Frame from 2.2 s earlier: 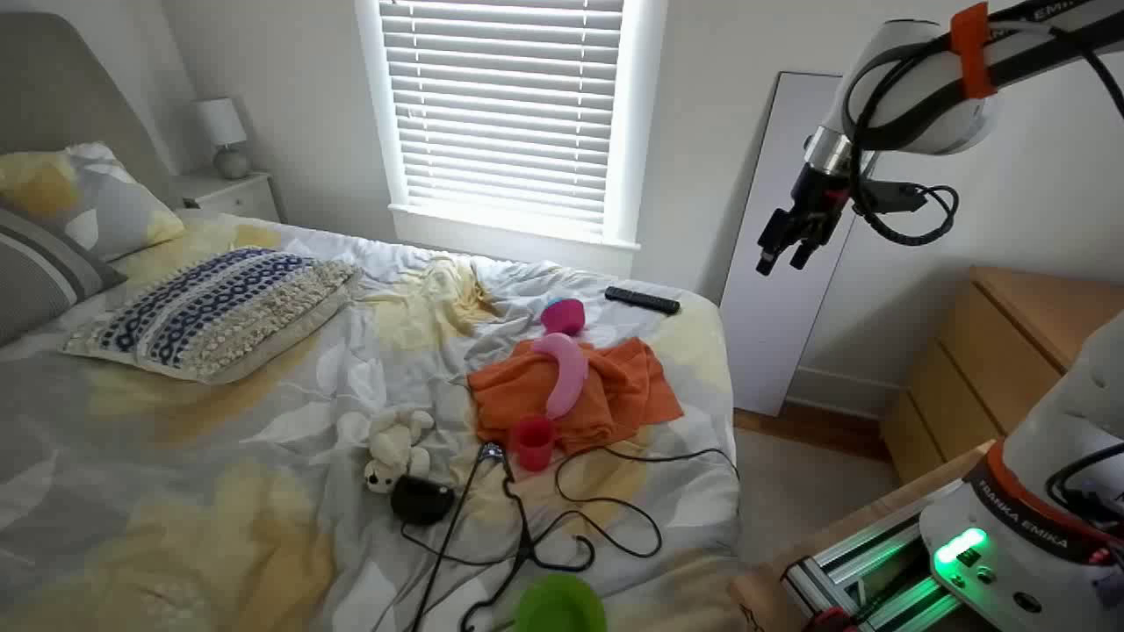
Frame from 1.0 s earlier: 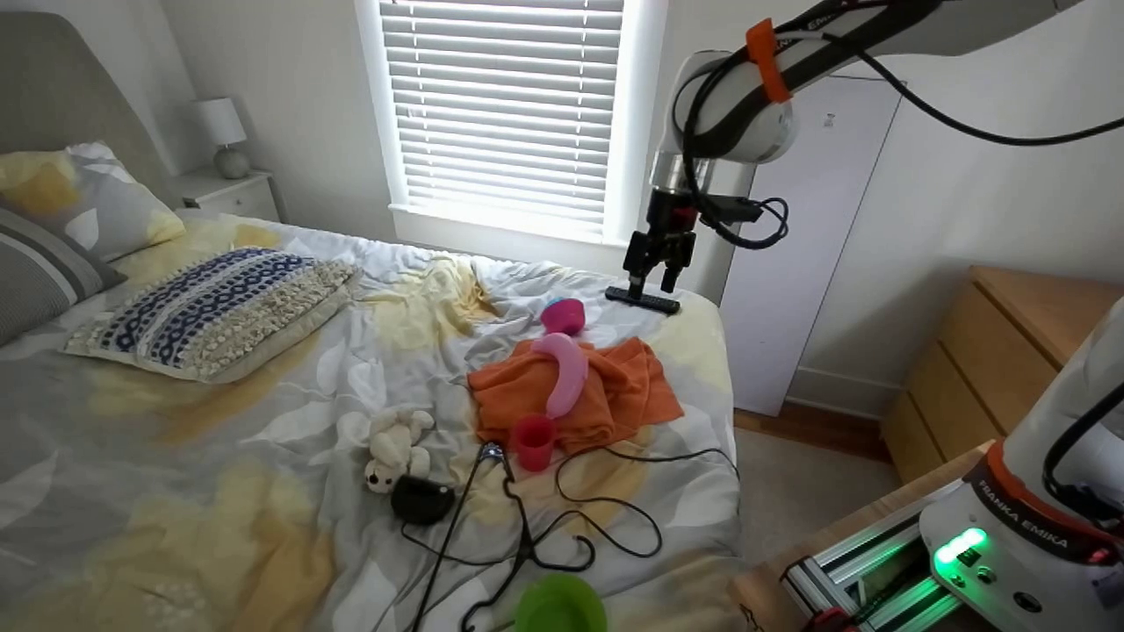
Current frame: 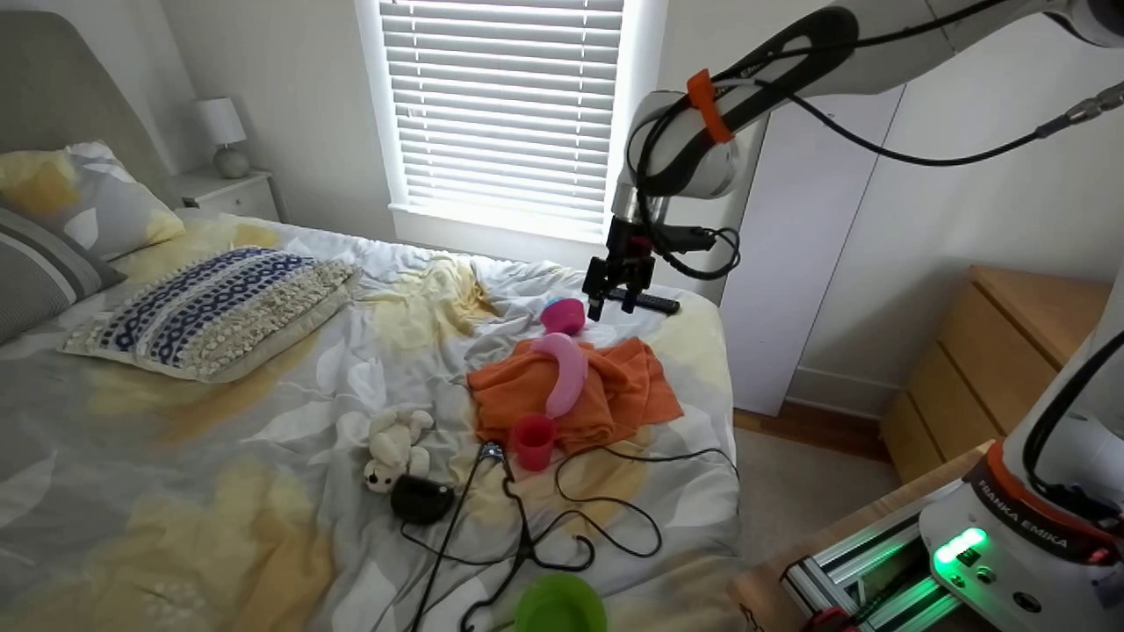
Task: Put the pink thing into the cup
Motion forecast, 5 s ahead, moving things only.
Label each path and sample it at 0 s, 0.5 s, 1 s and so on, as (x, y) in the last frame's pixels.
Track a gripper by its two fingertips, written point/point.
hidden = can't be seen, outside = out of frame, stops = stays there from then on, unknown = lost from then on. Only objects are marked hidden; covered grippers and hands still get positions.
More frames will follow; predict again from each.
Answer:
gripper: (626, 312)/(596, 320) (609, 339)/(575, 346) (603, 341)/(567, 348) (593, 343)/(560, 348) (574, 347)/(557, 350) (553, 327)/(551, 327) (552, 320)/(546, 321) (574, 328)/(554, 334) (585, 333)/(563, 339) (567, 343)/(548, 347) (561, 361)/(543, 363)

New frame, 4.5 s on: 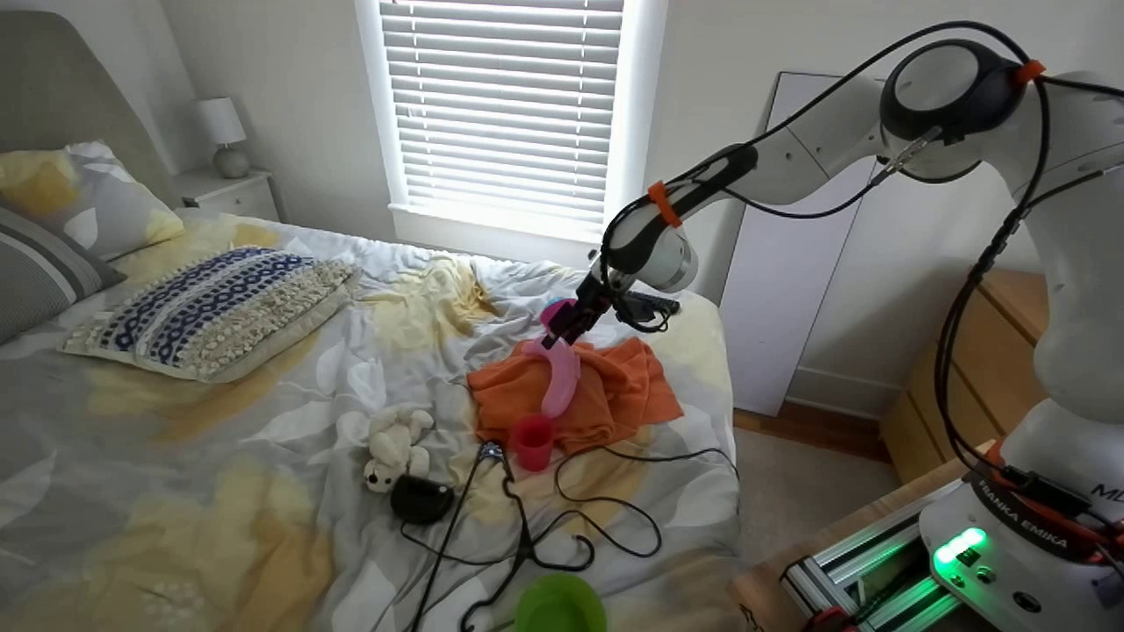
pink curved toy: (560, 370) (556, 371) (552, 372) (537, 353) (525, 357) (540, 365) (540, 367) (537, 370) (526, 377) (523, 384) (520, 397)
gripper: (566, 345)/(547, 348) (561, 361)/(543, 363) (549, 359)/(539, 360) (532, 335)/(523, 338) (517, 336)/(507, 341) (532, 343)/(519, 352) (542, 347)/(528, 356) (531, 347)/(517, 357) (521, 356)/(507, 365) (520, 364)/(505, 373) (517, 376)/(502, 386)

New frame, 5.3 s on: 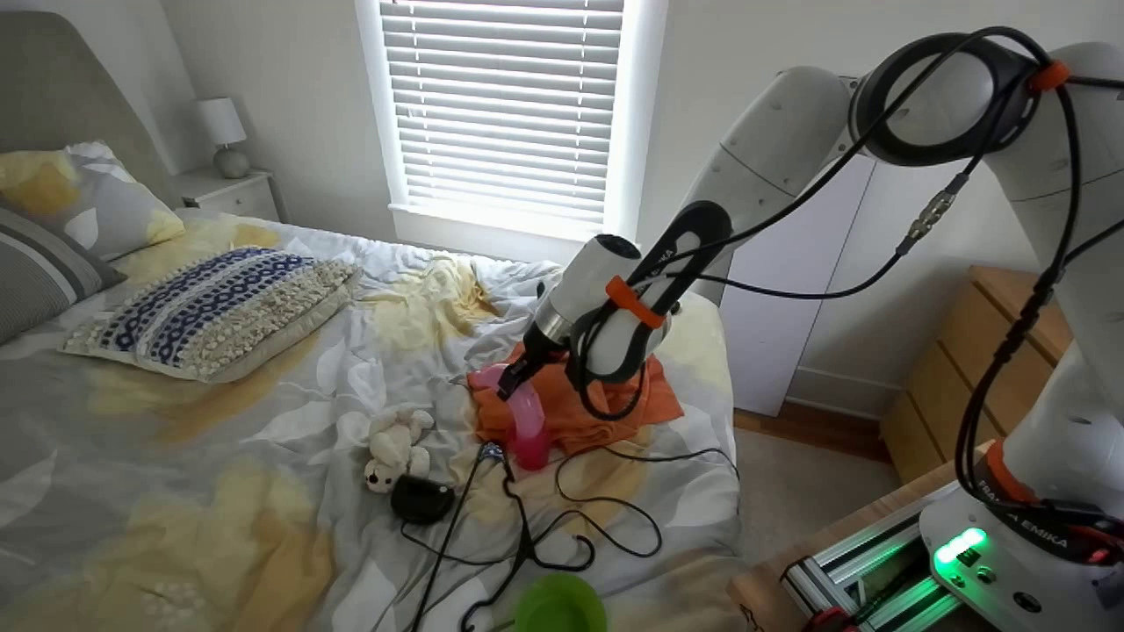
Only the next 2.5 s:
pink curved toy: (518, 406) (494, 424) (471, 442) stops
gripper: (515, 386)/(502, 397) (516, 391)/(498, 410) (519, 357)/(497, 383) (542, 365)/(521, 383) (605, 324)/(574, 331) (629, 314)/(593, 320)

